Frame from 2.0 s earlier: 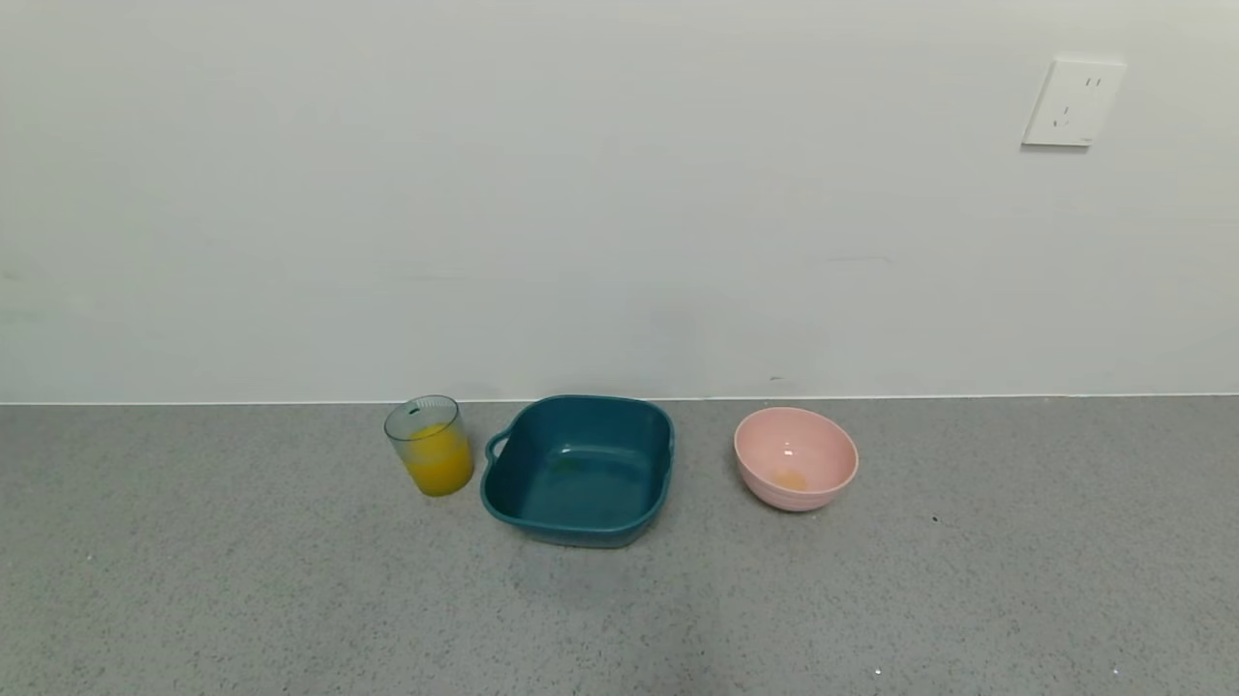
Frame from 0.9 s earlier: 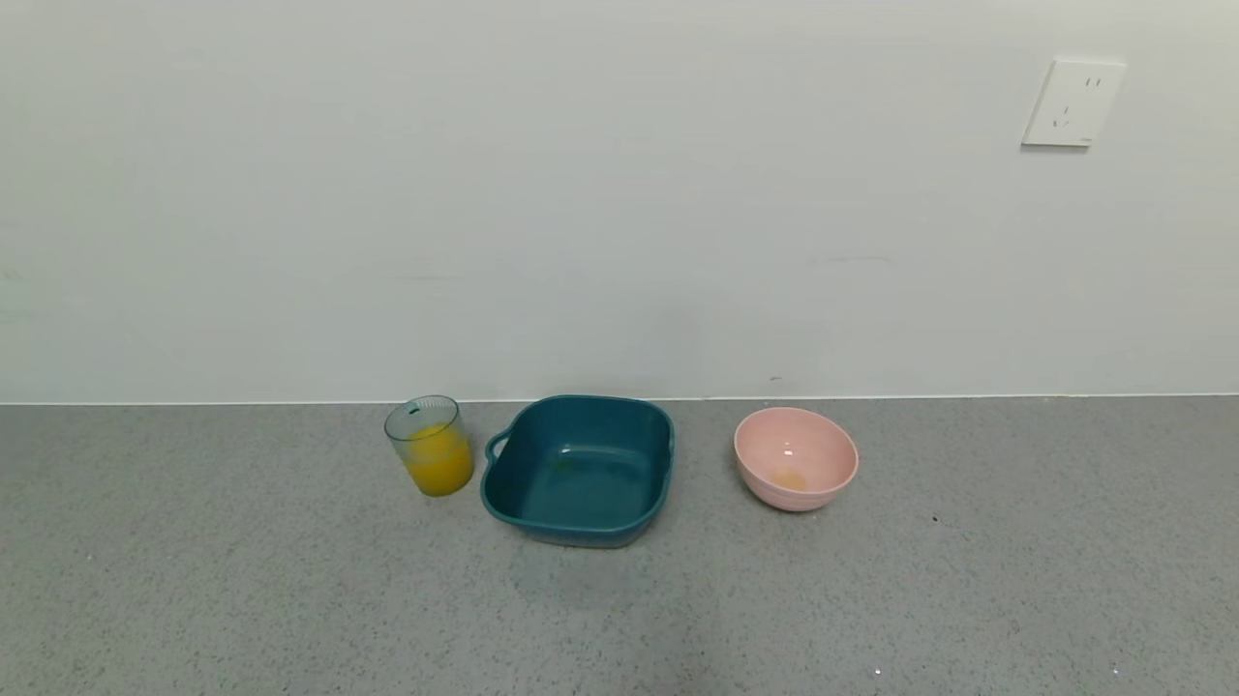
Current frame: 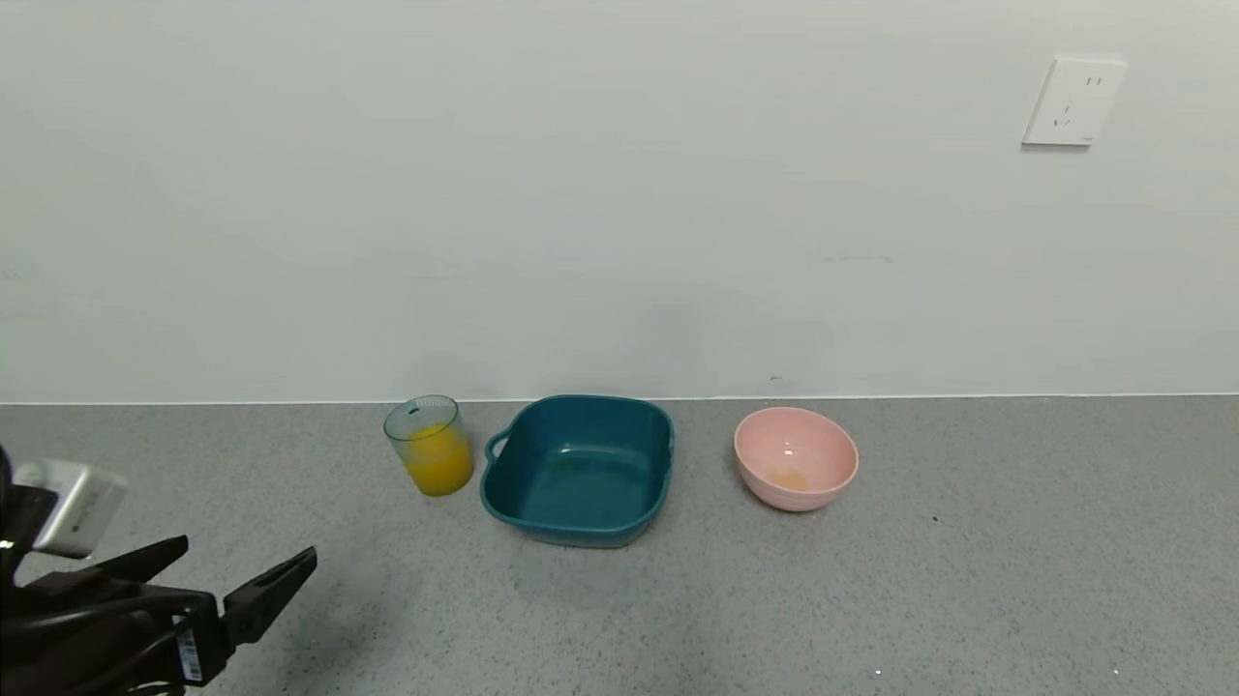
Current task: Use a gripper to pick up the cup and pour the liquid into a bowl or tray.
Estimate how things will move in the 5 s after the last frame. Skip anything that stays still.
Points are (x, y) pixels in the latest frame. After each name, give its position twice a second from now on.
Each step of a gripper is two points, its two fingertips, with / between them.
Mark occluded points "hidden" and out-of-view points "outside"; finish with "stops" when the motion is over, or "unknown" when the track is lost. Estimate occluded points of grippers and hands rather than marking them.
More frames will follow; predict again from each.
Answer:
robot's left gripper: (158, 546)/(289, 554) (246, 537)/(355, 543) (291, 521)/(389, 527) (330, 501)/(418, 508) (359, 488)/(440, 495) (375, 469)/(451, 476) (386, 446)/(460, 452) (395, 447)/(465, 452) (401, 445)/(470, 450) (409, 446)/(461, 450) (405, 442)/(457, 446)

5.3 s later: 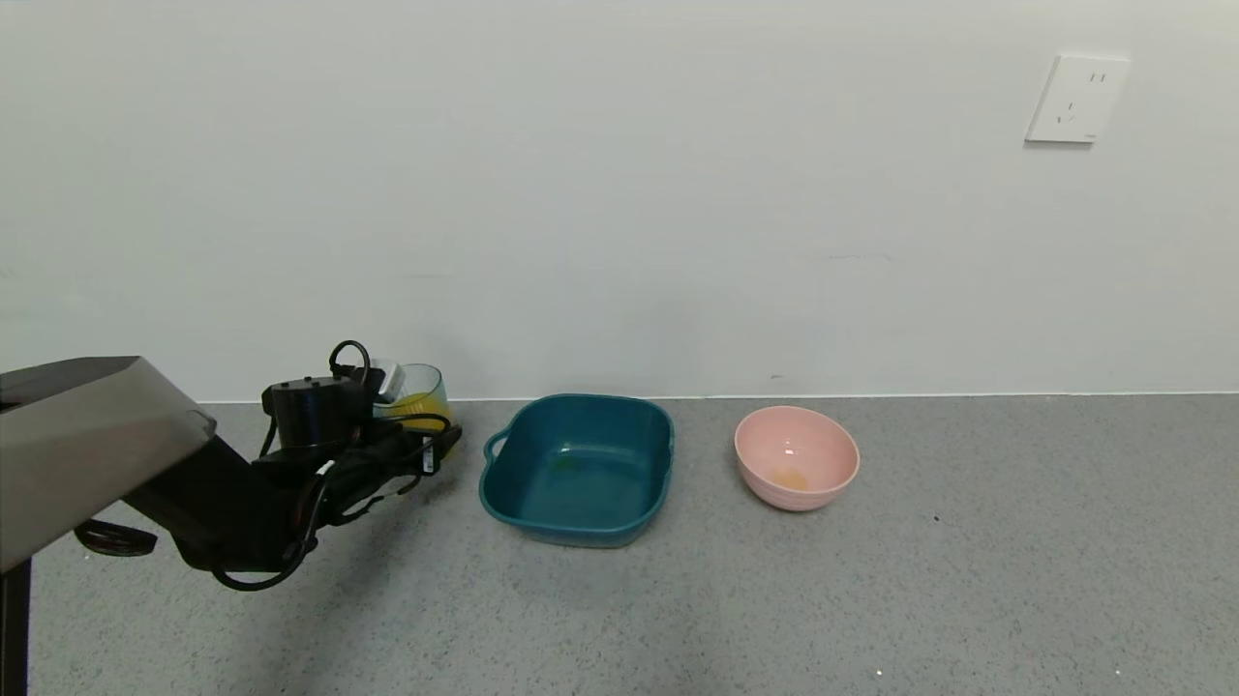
translucent glass cup: (414, 416) (402, 381) (416, 377) (436, 378) (456, 380) (475, 389) (487, 400) (494, 399) (498, 395) (506, 391) (521, 391)
robot's left gripper: (396, 428)/(450, 431) (380, 392)/(438, 398) (386, 377)/(443, 398) (395, 367)/(445, 401) (413, 366)/(455, 410) (425, 365)/(455, 417) (446, 375)/(466, 431) (456, 369)/(468, 427) (463, 358)/(461, 418) (478, 339)/(460, 397) (496, 339)/(464, 393)

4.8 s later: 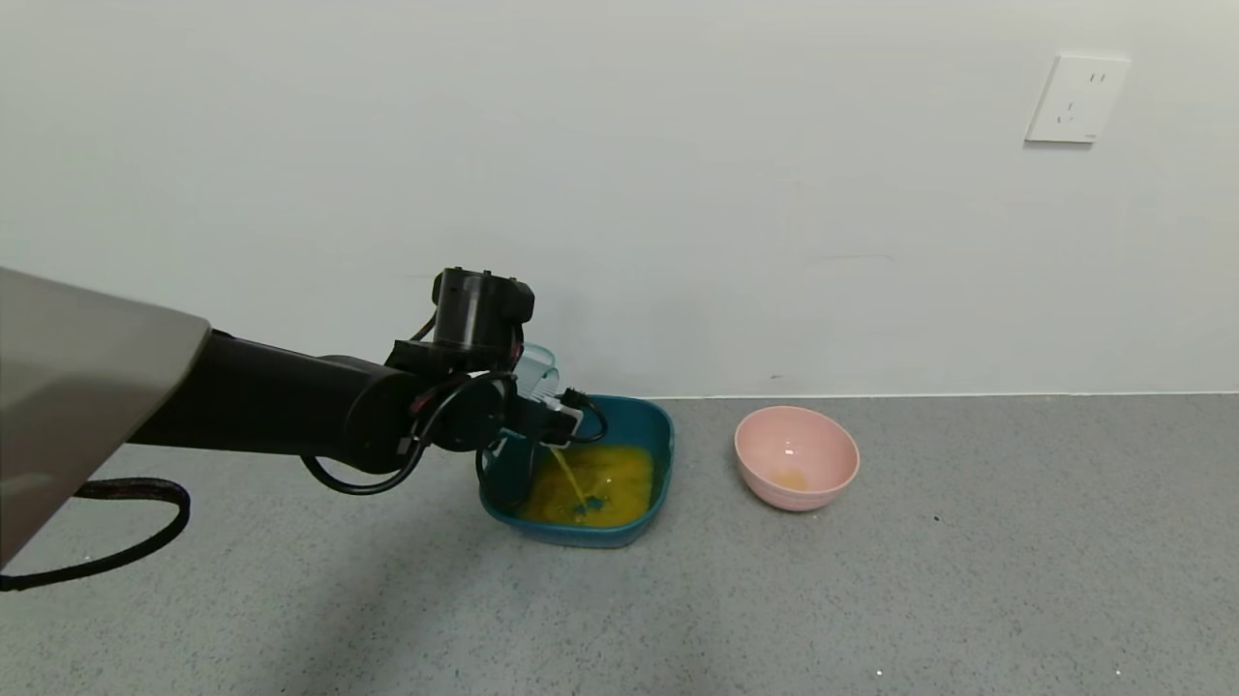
translucent glass cup: (515, 391) (529, 392) (532, 391) (531, 397) (529, 404) (506, 397) (459, 375) (410, 359) (370, 354) (377, 365) (392, 376)
robot's left gripper: (488, 340)/(460, 396) (504, 339)/(468, 392) (509, 334)/(471, 387) (507, 335)/(471, 389) (493, 363)/(481, 424) (447, 376)/(470, 435) (414, 366)/(468, 408) (360, 358)/(430, 378) (323, 360)/(398, 369) (337, 373)/(409, 380) (357, 385)/(424, 393)

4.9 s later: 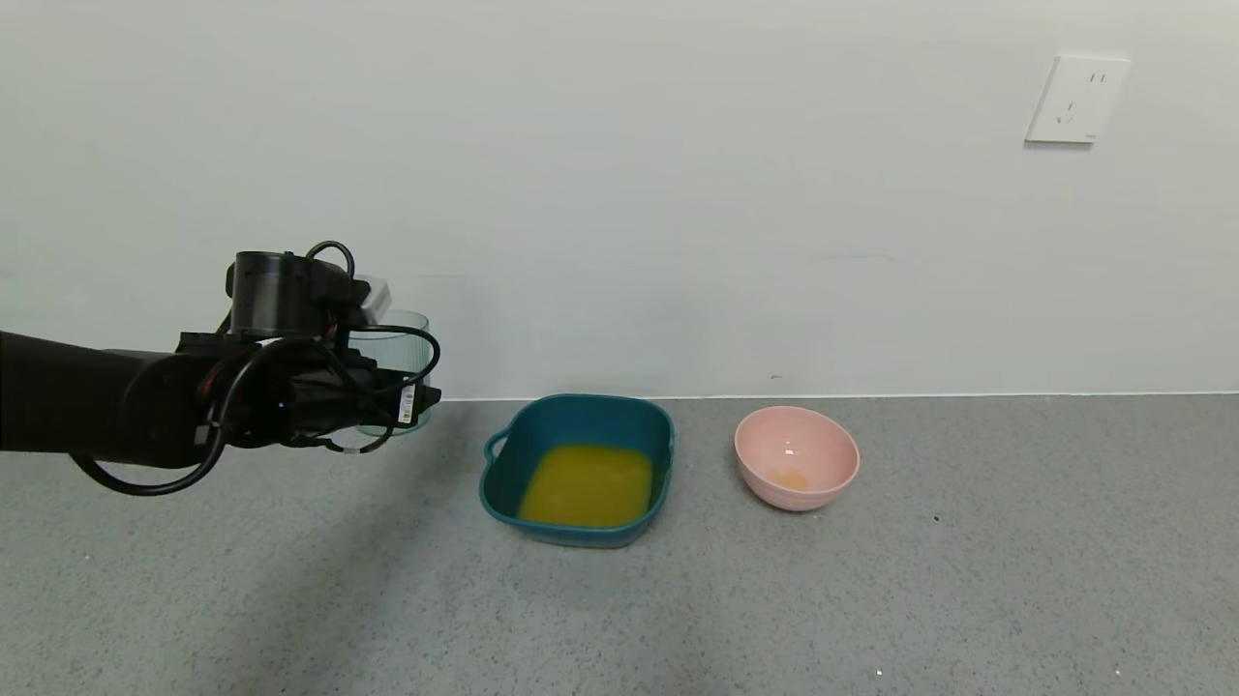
translucent glass cup: (389, 373) (411, 399) (428, 422) (430, 438) (430, 444) (431, 447) (432, 450) stops
robot's left gripper: (354, 382)/(422, 389) (378, 404)/(440, 411) (397, 427)/(455, 432) (401, 440)/(457, 445) (401, 446)/(456, 452) (403, 453)/(458, 458) (404, 454)/(458, 459) (396, 452)/(462, 458) (387, 444)/(459, 451) (378, 438)/(455, 445) (360, 427)/(443, 435)

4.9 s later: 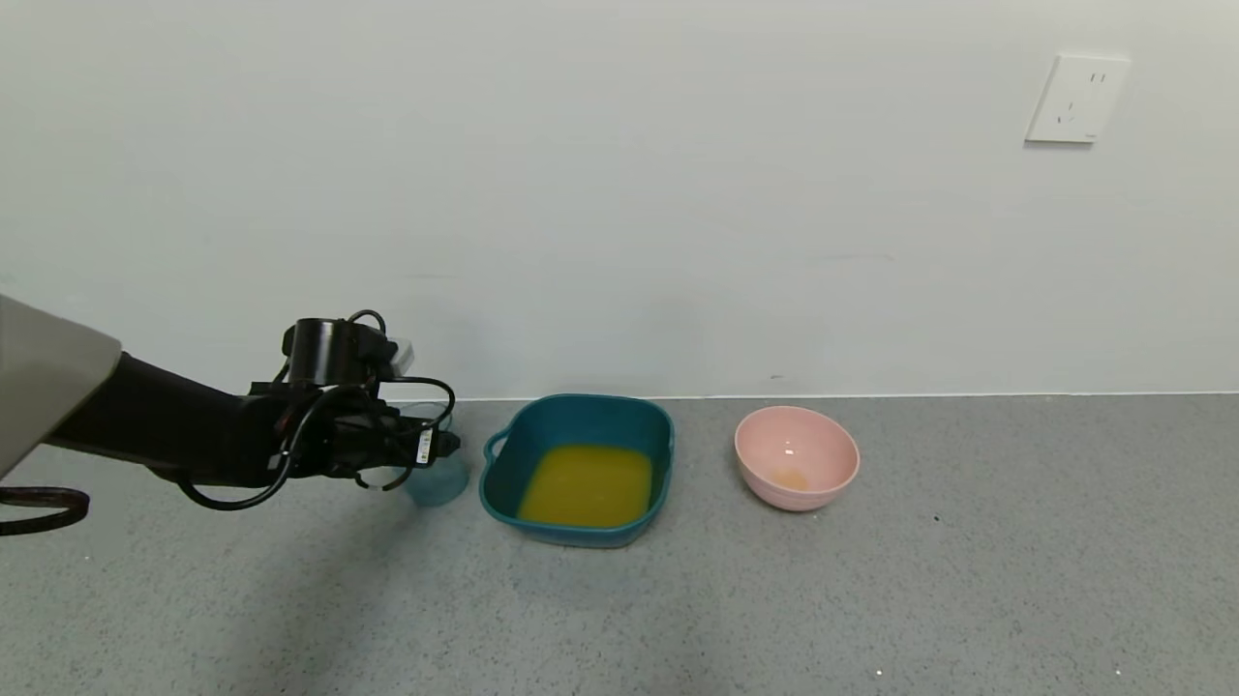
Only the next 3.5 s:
robot's left gripper: (366, 432)/(446, 439) (331, 408)/(422, 416) (261, 411)/(372, 420) (210, 463)/(331, 475) (160, 531)/(284, 549) (59, 643)/(186, 690) outside outside

